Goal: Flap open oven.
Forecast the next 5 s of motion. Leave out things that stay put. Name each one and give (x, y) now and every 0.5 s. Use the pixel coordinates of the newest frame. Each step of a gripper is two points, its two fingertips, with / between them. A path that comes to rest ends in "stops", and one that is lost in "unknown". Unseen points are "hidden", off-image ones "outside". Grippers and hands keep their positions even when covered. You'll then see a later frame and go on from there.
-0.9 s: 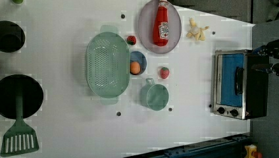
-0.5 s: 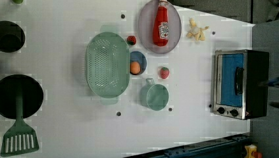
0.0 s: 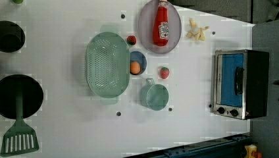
blue toaster oven door with black handle: (231, 80) (231, 80) (231, 80) (231, 80) (231, 80) (231, 80) (231, 80) (225, 80) (219, 80) (213, 79) (208, 79)
black robot gripper: (273, 83)/(278, 89) (269, 84)/(277, 88) (266, 85)/(275, 88) (262, 86)/(273, 87) (247, 86)/(258, 86) (240, 84)/(249, 85) (239, 83)/(246, 84) (228, 82)/(235, 83) (217, 81)/(224, 83) (205, 80)/(212, 82) (198, 81)/(205, 82)

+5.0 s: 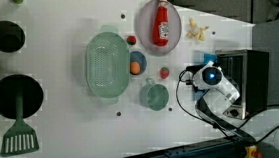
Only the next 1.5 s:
black robot gripper: (198, 82)/(205, 83) (196, 75)/(202, 75) (225, 68)/(224, 63) (256, 74)/(255, 70)

